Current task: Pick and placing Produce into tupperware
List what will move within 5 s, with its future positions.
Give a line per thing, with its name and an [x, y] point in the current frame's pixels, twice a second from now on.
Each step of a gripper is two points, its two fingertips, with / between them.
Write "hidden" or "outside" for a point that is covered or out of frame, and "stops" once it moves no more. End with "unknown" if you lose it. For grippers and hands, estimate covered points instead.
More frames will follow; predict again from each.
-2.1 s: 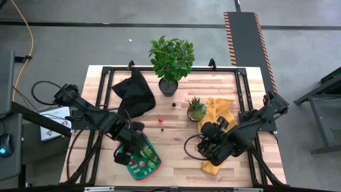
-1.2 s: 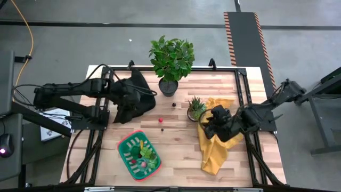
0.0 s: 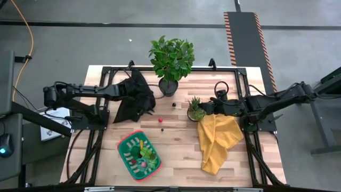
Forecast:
robot's left gripper: [154, 112]/[153, 114] [159, 115]/[157, 119] [159, 117]/[158, 120] [161, 116]/[158, 121] stops

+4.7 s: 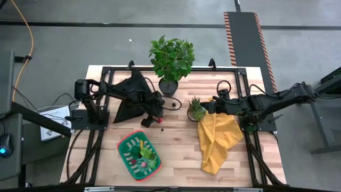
red berry: [160, 120] [160, 120] [160, 120] [161, 119] [162, 117] [159, 119] [154, 125] hidden hidden hidden hidden
robot's left gripper: [162, 118]/[159, 123] [162, 118]/[159, 123] [162, 119]/[160, 122] [163, 118]/[161, 121] [163, 117]/[161, 120] [162, 117]/[161, 120] [155, 123]/[154, 126] [147, 132]/[146, 136] [140, 143]/[140, 147] [136, 147]/[136, 151] [137, 144]/[138, 150]
robot's right gripper: [200, 103]/[203, 103] [200, 103]/[203, 103] [200, 103]/[203, 103] [200, 103]/[203, 103] [200, 104]/[203, 103] [200, 105]/[203, 104] [200, 106]/[203, 104] [199, 108]/[202, 107] [199, 111]/[201, 107] [198, 113]/[201, 109] [198, 114]/[201, 109]

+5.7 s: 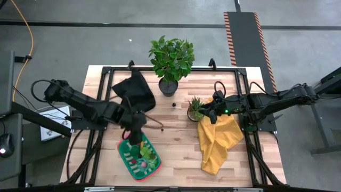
robot's left gripper: [142, 127]/[143, 134] [151, 106]/[152, 113] [160, 99]/[163, 106] [167, 102]/[170, 108] [167, 107]/[170, 113] [166, 103]/[170, 108] [168, 104]/[172, 108] [170, 104]/[173, 109] [170, 107]/[173, 111] [170, 104]/[175, 110] [170, 102]/[175, 109]
robot's right gripper: [198, 111]/[200, 107] [198, 108]/[200, 104] [198, 106]/[200, 103] [197, 108]/[200, 105] [197, 108]/[200, 105] [198, 108]/[200, 105] [198, 107]/[200, 103] [198, 105]/[201, 102] stops

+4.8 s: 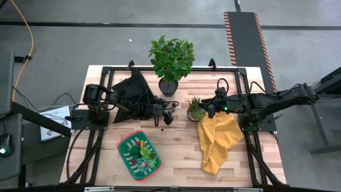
robot's left gripper: [170, 103]/[175, 110] [170, 101]/[175, 108] [171, 103]/[175, 109] [173, 103]/[177, 109] [173, 101]/[178, 108] [176, 102]/[180, 108] stops

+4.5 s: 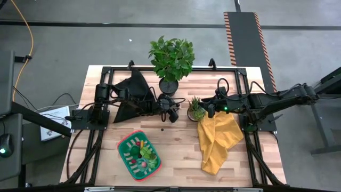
dark grape: [178, 106] [178, 106] [180, 104] [183, 103] [186, 99] [185, 96] stops
robot's left gripper: [177, 104]/[179, 108] [177, 103]/[179, 107] [177, 103]/[179, 107] [178, 105]/[179, 107] [178, 106]/[179, 106] [179, 108]/[180, 109] [178, 108]/[178, 109] [172, 112]/[172, 112] [161, 122]/[161, 122] stops
robot's right gripper: [198, 103]/[201, 100] [198, 103]/[201, 100] [198, 103]/[201, 100] [198, 103]/[201, 100] [198, 103]/[201, 100] [198, 102]/[201, 99] [204, 96]/[207, 93] stops

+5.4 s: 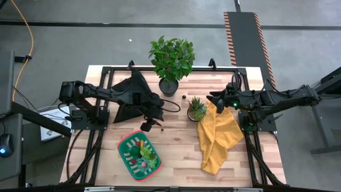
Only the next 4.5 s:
robot's left gripper: [163, 121]/[161, 125] [163, 124]/[161, 128] [163, 125]/[160, 128] [164, 123]/[161, 128] [166, 123]/[164, 127] [162, 122]/[159, 125] [162, 117]/[159, 120] [162, 117]/[158, 119] [166, 114]/[165, 118] [163, 114]/[165, 117]

